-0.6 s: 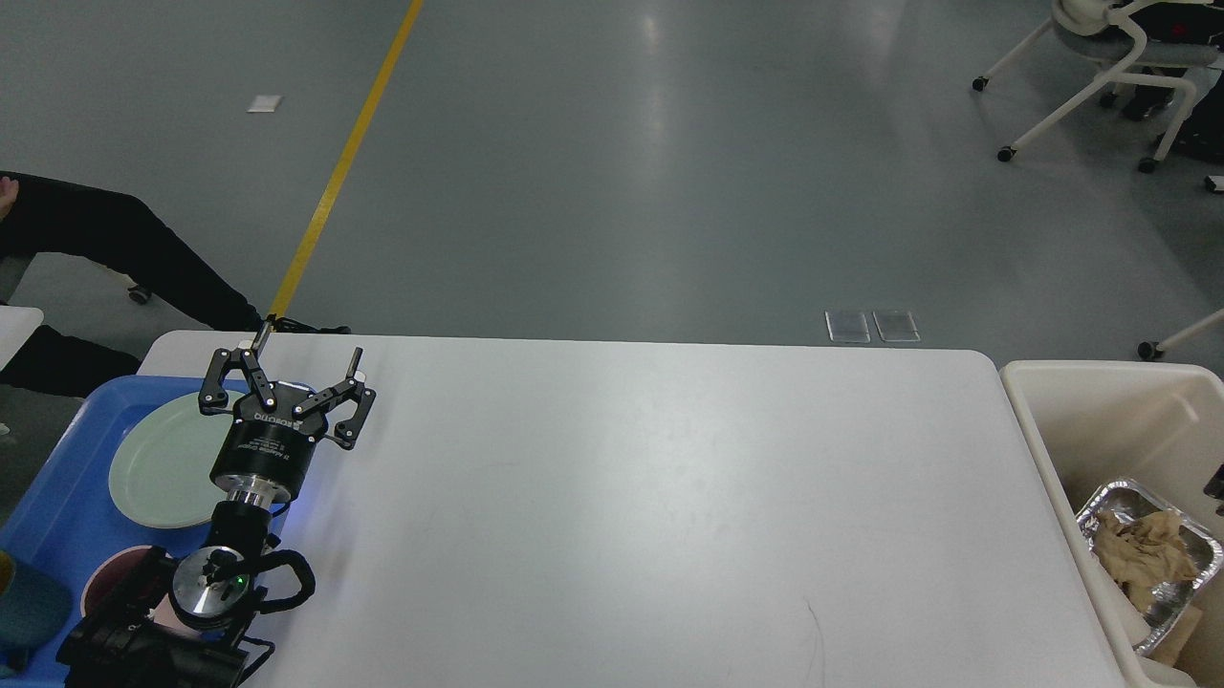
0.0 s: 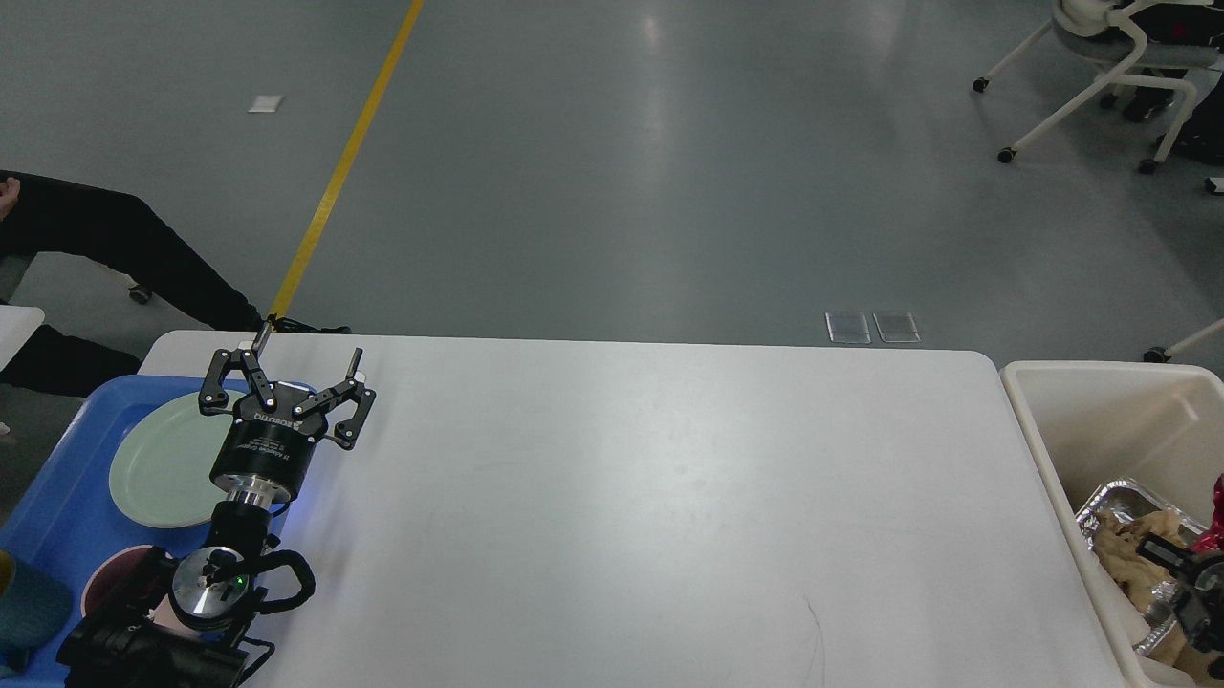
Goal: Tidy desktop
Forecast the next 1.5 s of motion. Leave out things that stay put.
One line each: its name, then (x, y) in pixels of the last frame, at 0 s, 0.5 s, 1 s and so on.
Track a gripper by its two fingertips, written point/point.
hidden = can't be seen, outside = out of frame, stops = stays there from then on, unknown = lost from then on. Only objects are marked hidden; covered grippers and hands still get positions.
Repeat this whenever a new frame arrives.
crushed red can: (1216, 520) (1123, 602) (1128, 615) (1128, 615)
robot's right gripper: (1159, 549)/outside (1157, 528)/outside (1128, 359)/(1109, 431) (1097, 265)/(1009, 311)

